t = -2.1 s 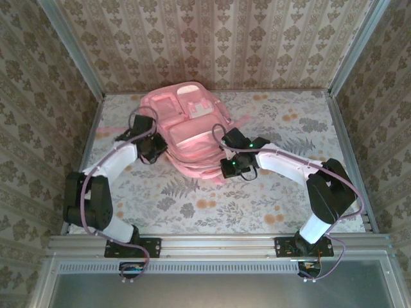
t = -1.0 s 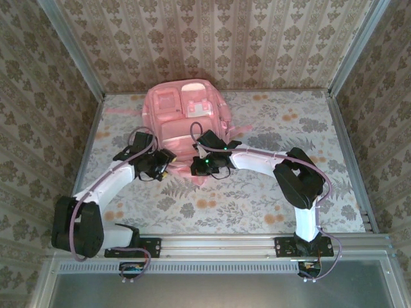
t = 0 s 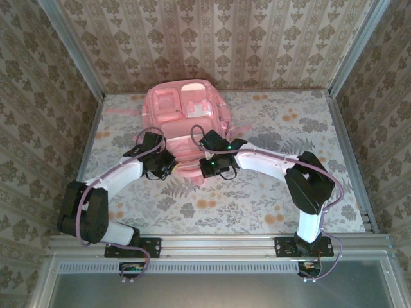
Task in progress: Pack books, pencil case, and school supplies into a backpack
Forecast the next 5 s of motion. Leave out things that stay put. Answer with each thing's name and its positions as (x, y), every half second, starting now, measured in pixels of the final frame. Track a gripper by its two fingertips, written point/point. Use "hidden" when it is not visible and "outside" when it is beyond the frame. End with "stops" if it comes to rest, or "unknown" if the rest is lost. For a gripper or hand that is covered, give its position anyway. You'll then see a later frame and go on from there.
pink backpack: (186, 128) (186, 128) (184, 128) (182, 128) (181, 129) (180, 131) (179, 132) (180, 134) (180, 135) (191, 133) (196, 133)
robot's left gripper: (172, 161)/(172, 161) (169, 160)/(169, 160) (164, 159)/(164, 159) (158, 159)/(158, 158) (159, 160)/(159, 160) (156, 161)/(156, 161) (150, 165)/(150, 165) (152, 168)/(152, 167) (160, 169)/(161, 169) (195, 166)/(195, 166) (192, 147)/(212, 152)
robot's right gripper: (205, 172)/(206, 172) (211, 169)/(211, 169) (215, 164)/(215, 164) (215, 163)/(215, 163) (212, 165)/(213, 165) (222, 160)/(222, 160) (228, 152)/(229, 152) (231, 148)/(231, 148) (226, 159)/(237, 157) (239, 131)/(263, 129) (252, 127)/(277, 127)

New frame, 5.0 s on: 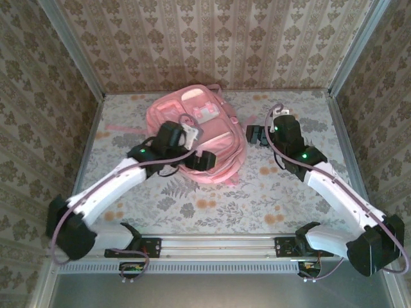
robot's left gripper: (192, 148)/(213, 153) (125, 145)/(150, 143) (109, 156)/(132, 150) (114, 151)/(137, 146) (115, 146)/(137, 141) (117, 145)/(139, 141) stops
robot's right gripper: (252, 127)/(277, 127) (257, 139)/(281, 132) (271, 135)/(296, 133) (272, 138)/(297, 135) (284, 155)/(307, 156) (275, 138)/(297, 138) stops

